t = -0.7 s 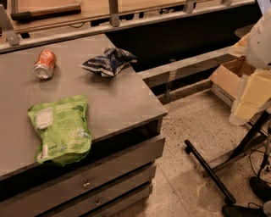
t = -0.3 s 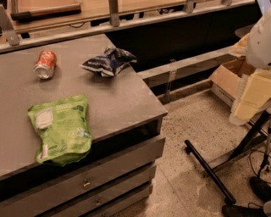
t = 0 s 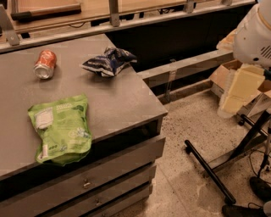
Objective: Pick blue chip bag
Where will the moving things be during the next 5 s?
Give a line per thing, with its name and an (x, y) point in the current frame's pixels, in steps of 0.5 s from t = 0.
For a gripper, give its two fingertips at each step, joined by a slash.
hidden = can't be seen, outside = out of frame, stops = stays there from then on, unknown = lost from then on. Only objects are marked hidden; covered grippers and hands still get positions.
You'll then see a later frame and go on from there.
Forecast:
robot gripper: (224, 115)/(218, 47) (176, 95)/(168, 33) (143, 88)/(134, 31) (118, 88)/(108, 34) (94, 89)/(82, 37) (105, 92)/(96, 40) (111, 94)/(103, 44) (113, 93)/(106, 49) (112, 90)/(107, 54) (112, 86)/(108, 61) (111, 81)/(109, 68)

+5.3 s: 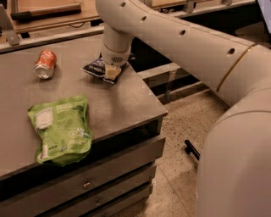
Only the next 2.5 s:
blue chip bag: (108, 67) (109, 67) (109, 66) (111, 61) (112, 54) (113, 49)
robot gripper: (111, 79)/(109, 71) (111, 77)/(110, 69) (112, 70)/(111, 63) (113, 61)/(111, 54) (113, 51)/(112, 46) (113, 45)/(112, 40)

